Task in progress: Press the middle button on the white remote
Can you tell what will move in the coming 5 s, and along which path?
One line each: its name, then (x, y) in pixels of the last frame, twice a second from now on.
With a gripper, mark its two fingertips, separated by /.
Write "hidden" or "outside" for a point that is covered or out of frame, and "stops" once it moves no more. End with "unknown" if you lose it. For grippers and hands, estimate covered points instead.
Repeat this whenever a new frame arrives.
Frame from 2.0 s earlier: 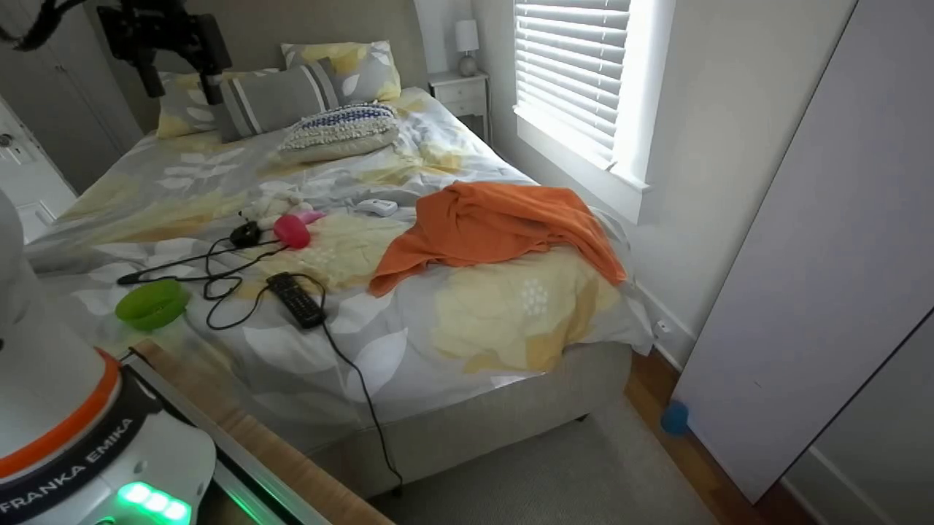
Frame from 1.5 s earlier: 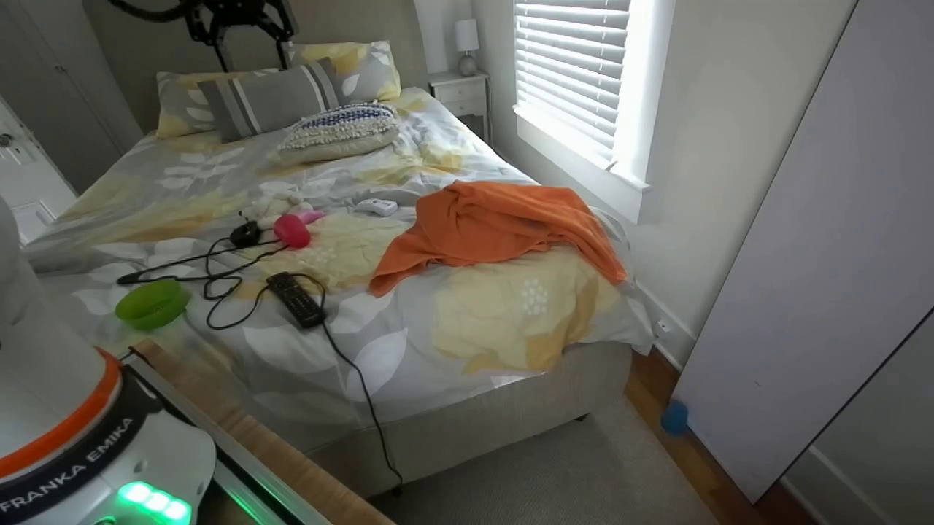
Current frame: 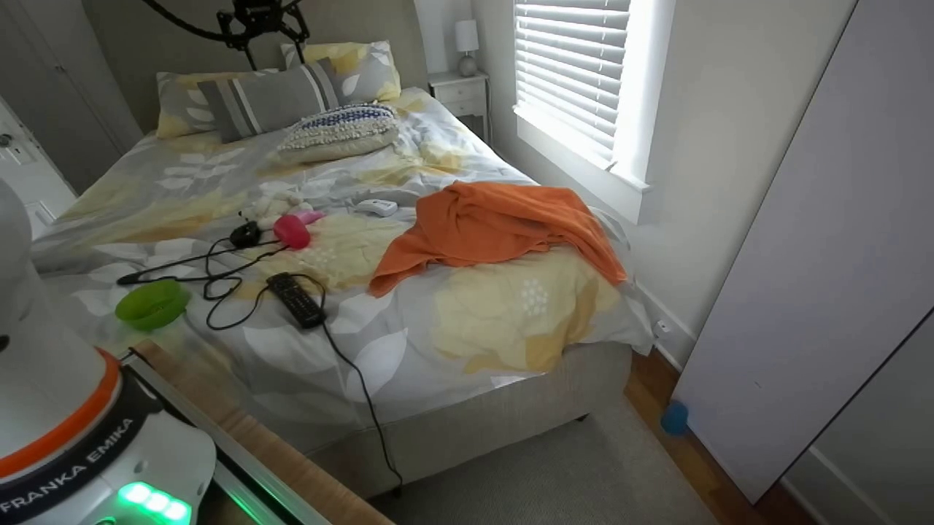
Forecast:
gripper: (304, 63)/(260, 70) (318, 71)/(278, 78) (343, 109)/(310, 115) (355, 141)/(344, 143) (356, 166)/(356, 166) (352, 198)/(351, 198) (371, 194)/(371, 194) stops

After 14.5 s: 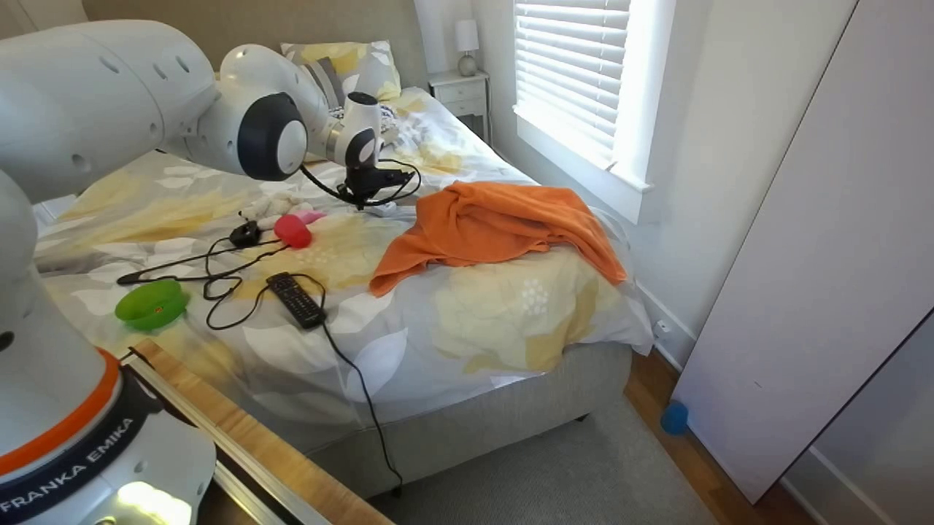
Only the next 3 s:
gripper: (361, 209)/(359, 209) (363, 204)/(343, 204) (365, 202)/(335, 198) (351, 206)/(320, 200) (332, 194)/(300, 190) (316, 172)/(288, 174) (315, 171)/(287, 174)

